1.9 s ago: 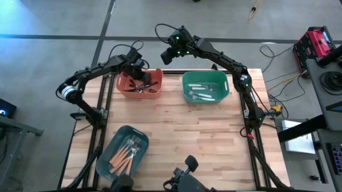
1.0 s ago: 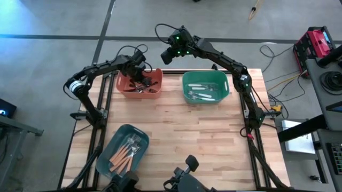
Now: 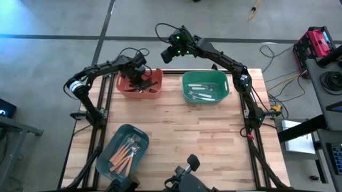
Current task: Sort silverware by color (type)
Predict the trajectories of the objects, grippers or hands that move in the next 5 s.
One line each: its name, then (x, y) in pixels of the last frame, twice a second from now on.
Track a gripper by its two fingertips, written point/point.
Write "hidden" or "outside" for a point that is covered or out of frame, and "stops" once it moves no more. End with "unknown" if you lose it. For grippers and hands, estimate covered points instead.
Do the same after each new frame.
robot's left gripper: (141, 87)/(141, 87) (140, 87)/(140, 87) (142, 83)/(142, 83) (142, 83)/(142, 83) (141, 80)/(141, 80) (140, 79)/(140, 79) (138, 76)/(138, 76) (139, 82)/(139, 82) (140, 84)/(140, 84) stops

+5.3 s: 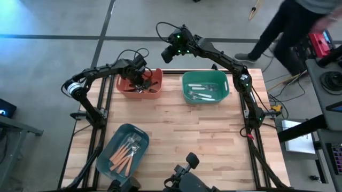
robot's left gripper: (142, 85)/(142, 85) (142, 85)/(142, 85) (140, 87)/(140, 87) (139, 88)/(139, 88) (138, 87)/(138, 87) (141, 85)/(141, 85) (138, 83)/(138, 83) (134, 81)/(134, 81) (129, 80)/(129, 80) (136, 82)/(136, 82) (142, 83)/(142, 83)
robot's right gripper: (166, 49)/(166, 49) (166, 49)/(166, 49) (166, 49)/(166, 49) (166, 49)/(166, 49) (165, 46)/(165, 46) (165, 45)/(165, 45) (160, 39)/(160, 39) (157, 41)/(157, 41) (154, 51)/(154, 51) (152, 53)/(152, 53) (152, 53)/(152, 53)

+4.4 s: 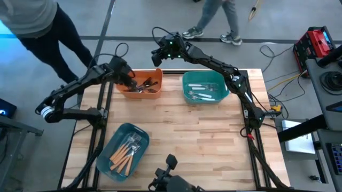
robot's left gripper: (132, 82)/(132, 82) (141, 83)/(141, 83) (142, 84)/(142, 84) (142, 86)/(142, 86) (142, 87)/(143, 87) (142, 85)/(144, 87) (147, 79)/(149, 81) (143, 85)/(145, 87) (144, 83)/(146, 86) (144, 84)/(147, 86) (146, 83)/(149, 85)
robot's right gripper: (152, 52)/(152, 52) (152, 53)/(152, 53) (154, 52)/(154, 52) (156, 50)/(156, 50) (157, 50)/(157, 50) (158, 49)/(158, 49) (159, 48)/(159, 48) (164, 47)/(164, 47) stops

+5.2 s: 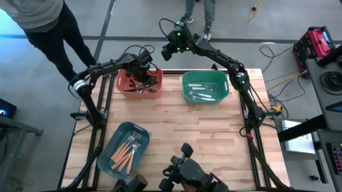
robot's left gripper: (145, 83)/(148, 84) (142, 84)/(146, 85) (142, 85)/(146, 86) (141, 88)/(145, 89) (139, 87)/(143, 89) (139, 88)/(143, 90) (140, 89)/(143, 90) (140, 90)/(143, 91) (142, 88)/(142, 88) stops

